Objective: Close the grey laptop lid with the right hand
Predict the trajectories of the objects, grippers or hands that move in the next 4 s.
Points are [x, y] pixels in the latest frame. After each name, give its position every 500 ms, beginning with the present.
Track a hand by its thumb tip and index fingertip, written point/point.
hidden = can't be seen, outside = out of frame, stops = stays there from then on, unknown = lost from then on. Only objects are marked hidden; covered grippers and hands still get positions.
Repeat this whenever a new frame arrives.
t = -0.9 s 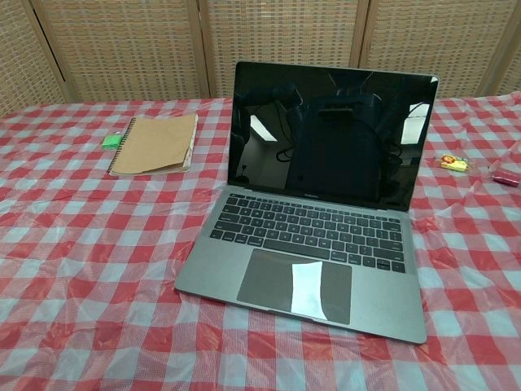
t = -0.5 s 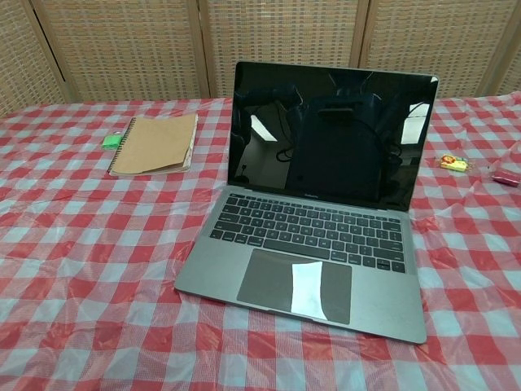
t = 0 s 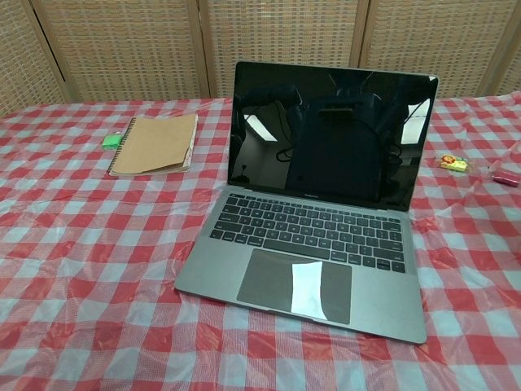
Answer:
grey laptop: [314, 207] [314, 207] [314, 207] [313, 207] [311, 211] [307, 229] [301, 255] [299, 269] [298, 271]
five-fingered robot hand: outside [439, 20]/[401, 31] [415, 48]/[384, 66] [407, 52]/[380, 73] [405, 60]/[379, 84] [391, 99]/[365, 129] [390, 166]/[368, 201] [382, 226]/[366, 259] [374, 214]/[350, 241]

